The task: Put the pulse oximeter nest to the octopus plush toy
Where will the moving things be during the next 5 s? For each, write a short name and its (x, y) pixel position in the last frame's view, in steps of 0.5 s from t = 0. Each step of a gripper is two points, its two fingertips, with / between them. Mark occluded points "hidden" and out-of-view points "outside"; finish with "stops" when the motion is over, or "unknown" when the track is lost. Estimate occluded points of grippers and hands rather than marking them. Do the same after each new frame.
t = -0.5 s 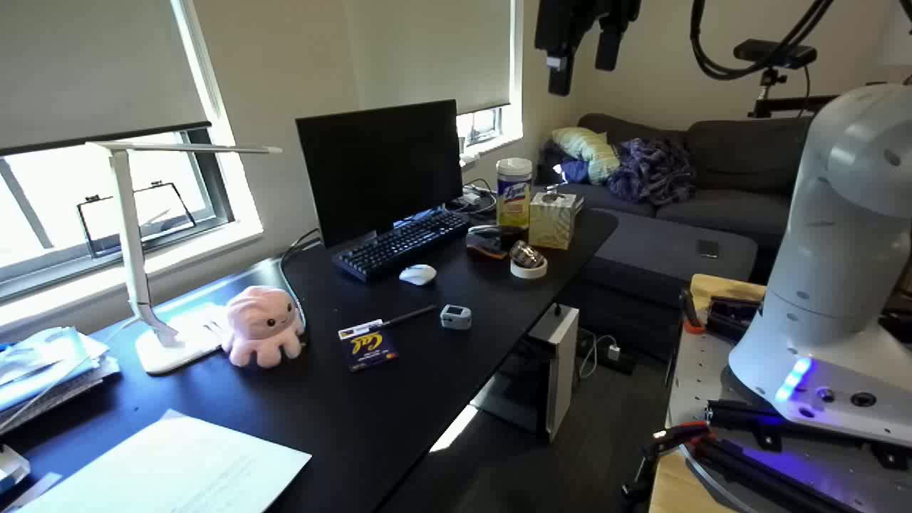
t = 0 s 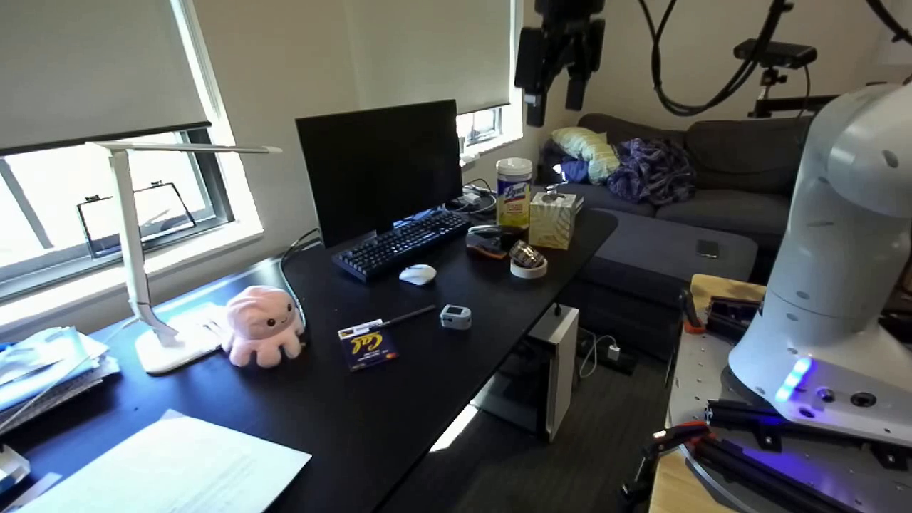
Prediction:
small gray-blue pulse oximeter: (456, 316) (456, 316) (456, 316) (456, 316) (456, 316) (456, 316) (456, 316) (456, 316) (456, 318) (438, 287) (418, 251)
gripper: (573, 109)/(536, 124) (537, 205)/(517, 224) (521, 248)/(501, 268) (500, 253)/(483, 272) (460, 286)/(448, 302) (438, 304)/(427, 324) (437, 310)/(422, 334) (456, 302)/(437, 325) (453, 309)/(443, 322) (455, 312)/(449, 321) (414, 254)/(411, 262)

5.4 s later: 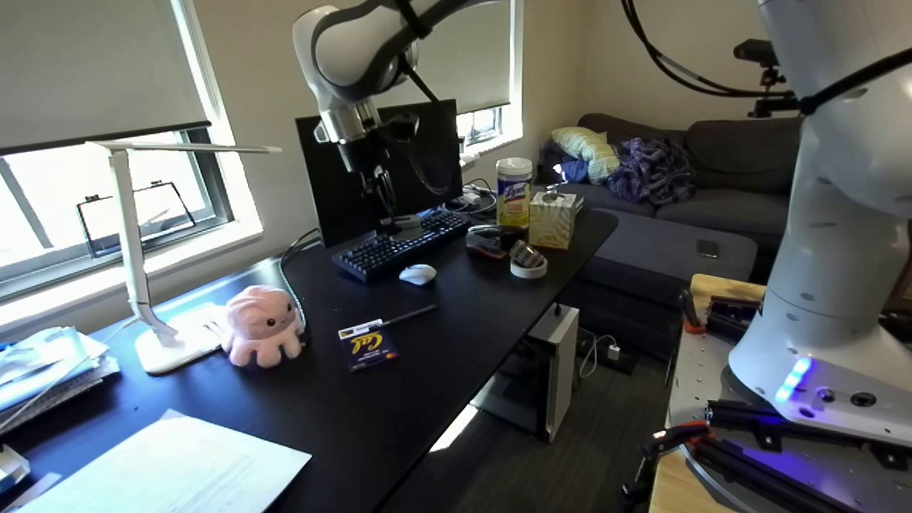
small gray-blue pulse oximeter: (405, 227) (390, 231) (364, 258) (351, 280) (345, 298) (346, 311) (341, 311) stops
gripper: (396, 226)/(394, 234) (384, 230)/(381, 238) (358, 259)/(352, 268) (345, 285)/(339, 295) (336, 293)/(328, 303) (347, 308)/(336, 315) (343, 305)/(330, 311) (344, 309)/(330, 316) (349, 300)/(320, 314) (348, 257)/(319, 277) (340, 221)/(309, 238)

